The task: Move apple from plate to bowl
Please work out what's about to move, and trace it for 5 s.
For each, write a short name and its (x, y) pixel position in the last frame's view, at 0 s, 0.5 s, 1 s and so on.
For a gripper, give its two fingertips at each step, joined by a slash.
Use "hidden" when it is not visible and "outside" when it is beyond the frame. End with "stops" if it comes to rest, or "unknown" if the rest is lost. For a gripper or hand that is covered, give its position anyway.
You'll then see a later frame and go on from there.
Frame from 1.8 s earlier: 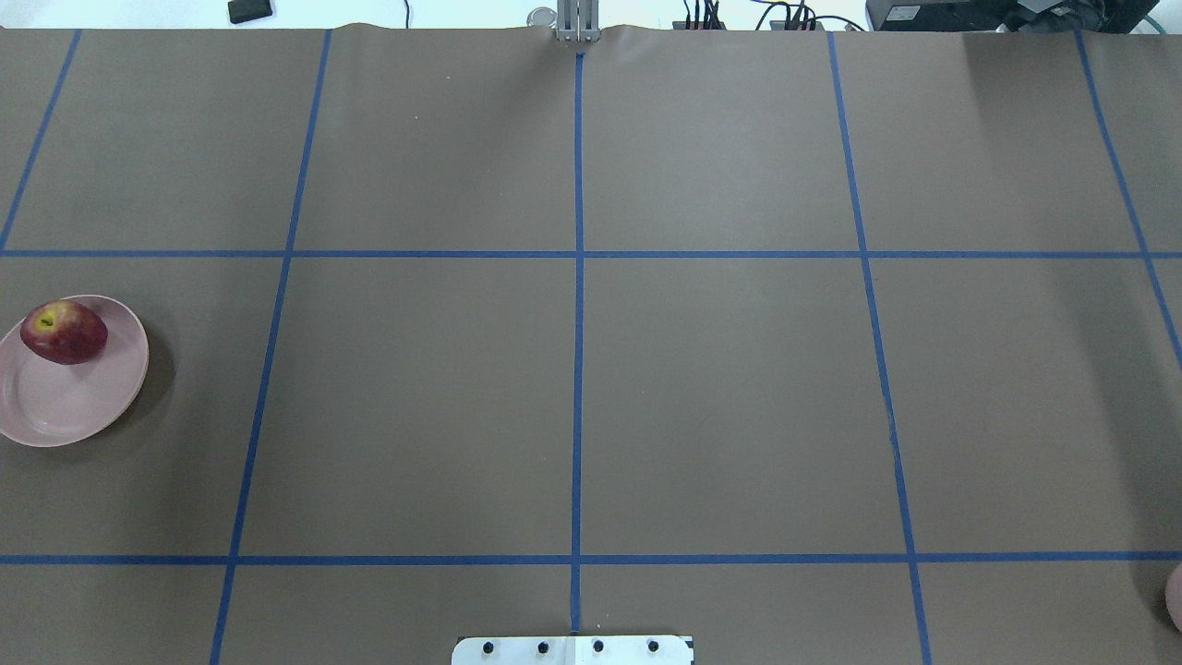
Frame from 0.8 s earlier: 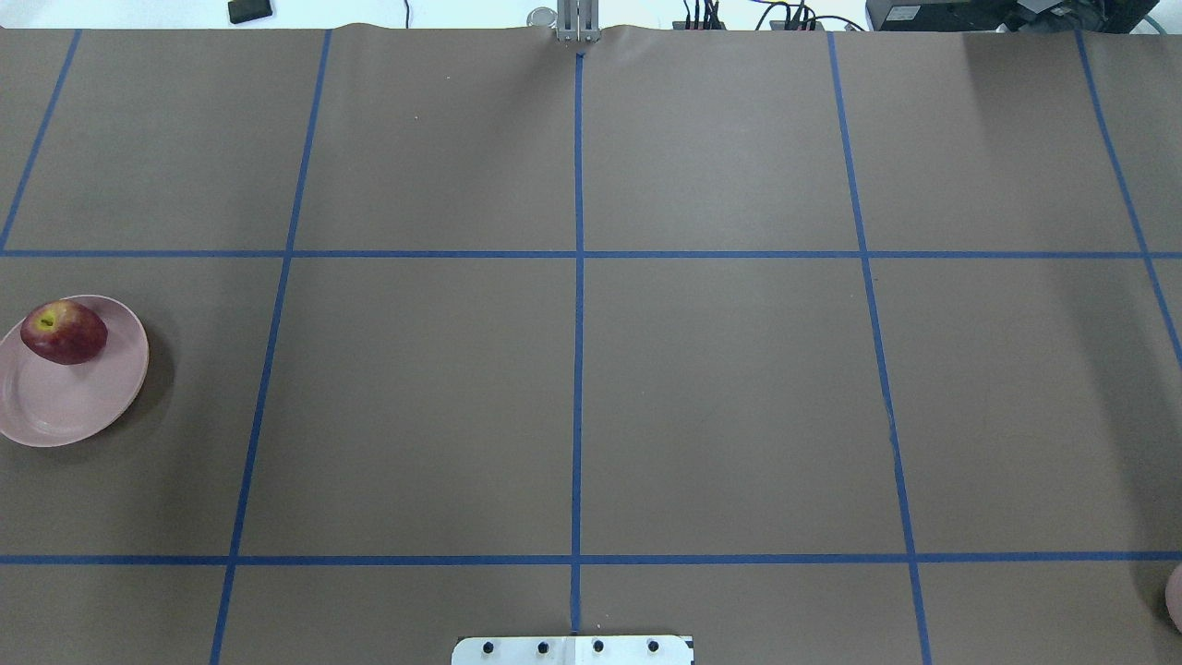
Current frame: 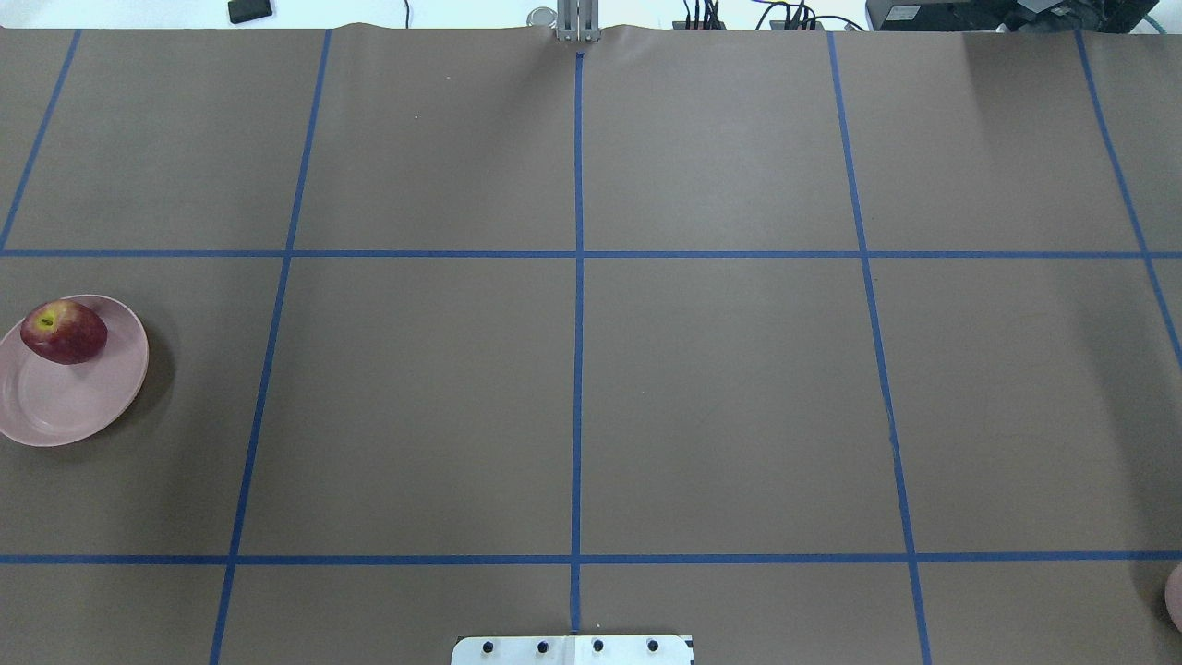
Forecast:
small pink bowl: (1178, 598) (1178, 598) (1178, 598) (1178, 598) (1178, 598) (1178, 598) (1178, 598) (1178, 598) (1178, 595) (1173, 559) (1153, 459)

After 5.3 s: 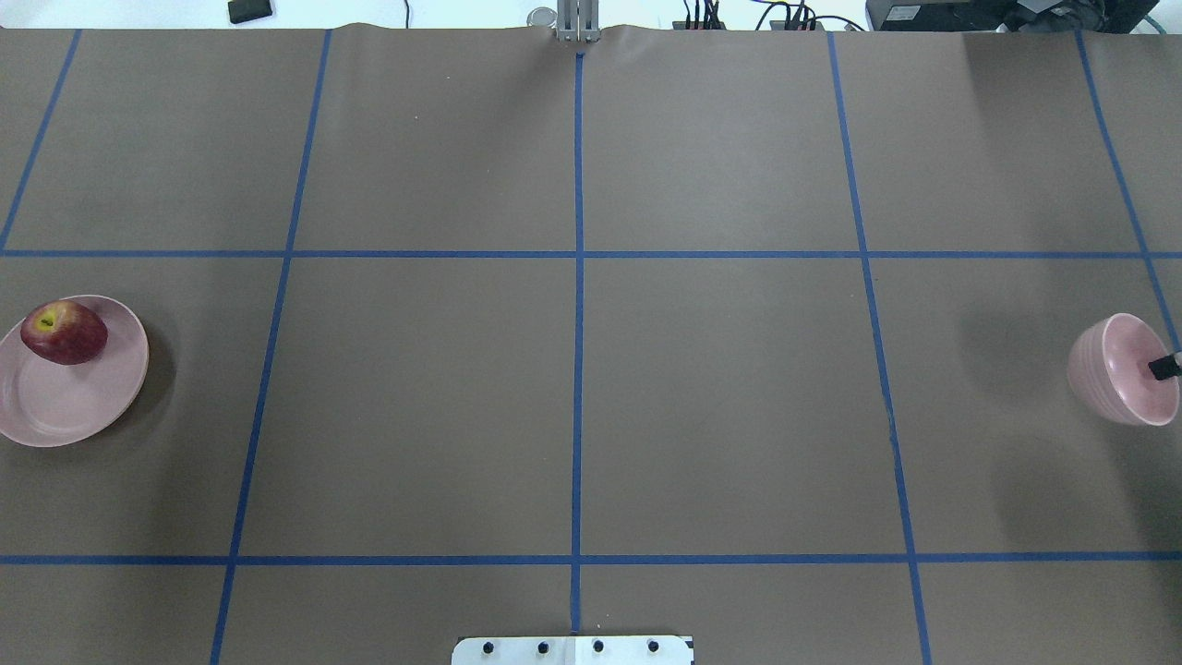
small pink bowl: (1123, 369) (1000, 202) (801, 178) (657, 197) (588, 238) (580, 255) (580, 264) (580, 274) stops
robot's left gripper: outside outside outside outside outside outside outside outside outside outside/(37, 267) (12, 314)/(82, 309)
robot's right gripper: (1150, 365)/(1152, 365) (1048, 212)/(1051, 213) (837, 172)/(840, 172) (679, 205)/(682, 205) (629, 241)/(632, 241) (623, 258)/(625, 258) (622, 282)/(626, 282) (601, 257)/(659, 260) (680, 190)/(747, 195) (722, 181)/(788, 185) (726, 182)/(792, 186)

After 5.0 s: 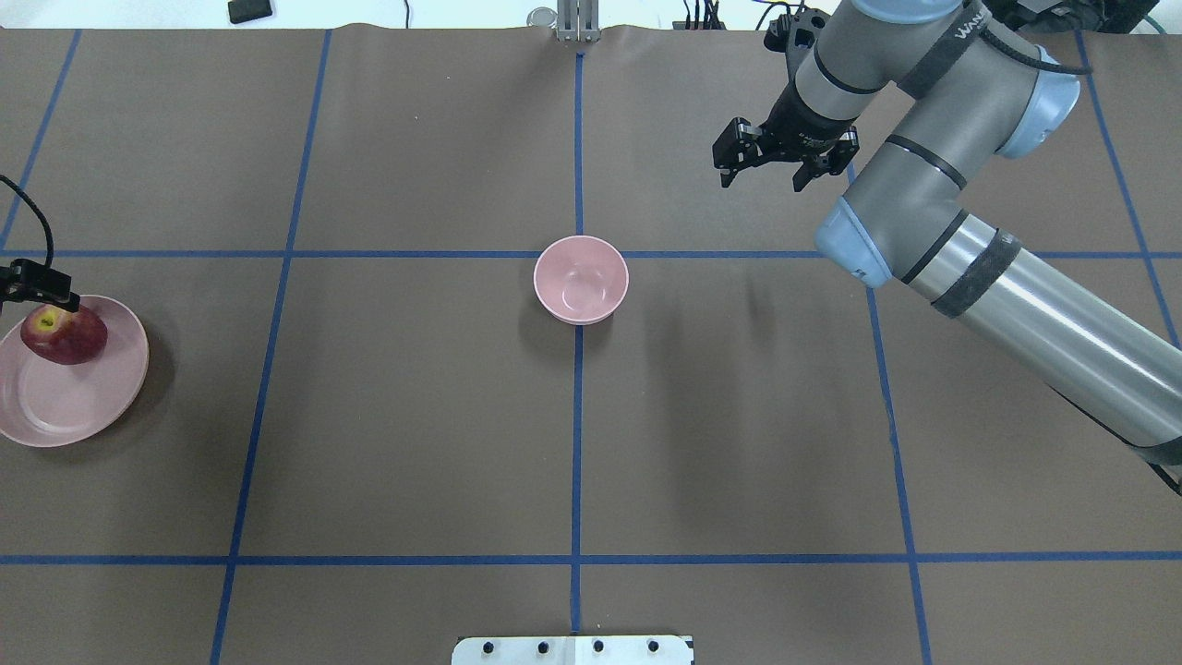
red apple: (65, 332) (65, 332) (66, 332) (63, 327) (56, 314) (88, 277) (232, 236) (411, 227) (536, 238) (585, 256) (588, 271)
robot's left gripper: (13, 315)/(82, 310) (28, 333)/(97, 329) (37, 346)/(106, 344) (52, 350)/(107, 349) (37, 333)/(93, 330) (62, 299)/(121, 295) (202, 248)/(258, 230) (397, 253)/(456, 229) (528, 253)/(585, 228) (564, 278)/(620, 256) (566, 292)/(621, 271)
robot's right gripper: (726, 182)/(792, 186) (727, 183)/(793, 186) (729, 185)/(795, 188) (729, 186)/(795, 189) (729, 185)/(794, 189) (731, 185)/(797, 189) (745, 183)/(811, 187) (772, 180)/(838, 185) (788, 179)/(854, 184) stops

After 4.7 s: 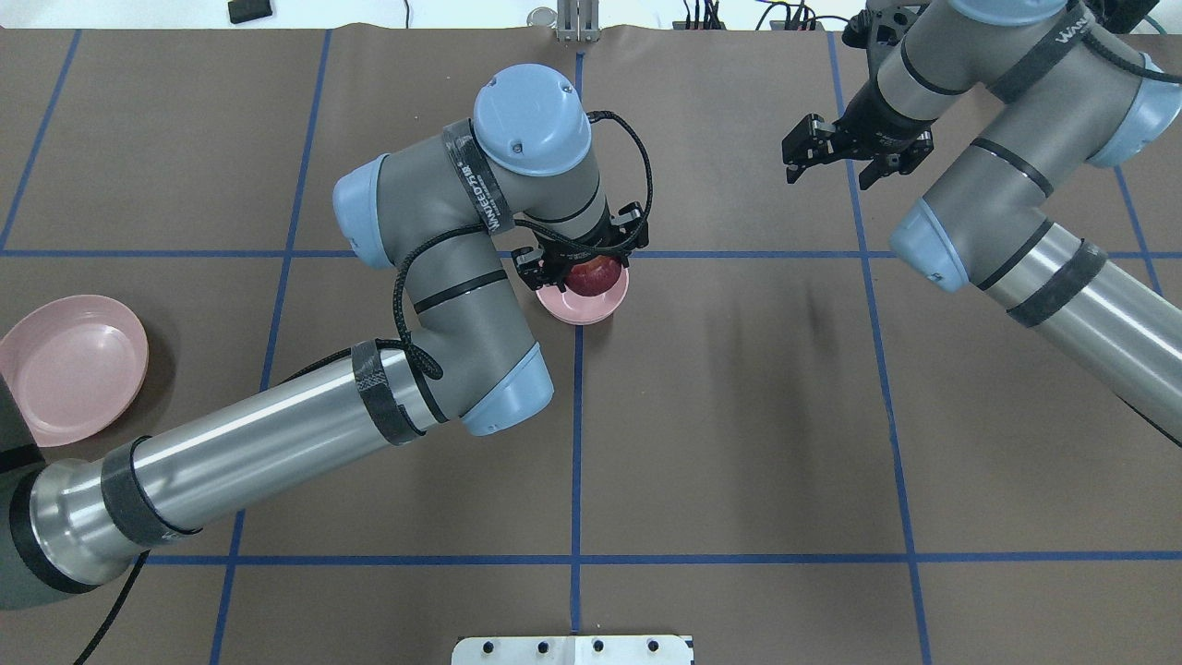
robot's left gripper: (568, 289)/(623, 267) (564, 291)/(618, 271) (561, 294)/(614, 275) (559, 298)/(611, 279) (561, 301)/(613, 282) (553, 296)/(614, 273) (546, 287)/(611, 264) (402, 253)/(478, 244) (172, 210)/(253, 216) outside outside
robot's right gripper: (791, 178)/(858, 183) (792, 177)/(858, 183) (793, 178)/(859, 183) (794, 179)/(860, 184) (794, 179)/(860, 184) (797, 176)/(864, 181) (817, 168)/(885, 173) (848, 171)/(917, 176) (968, 147)/(1042, 150) outside outside

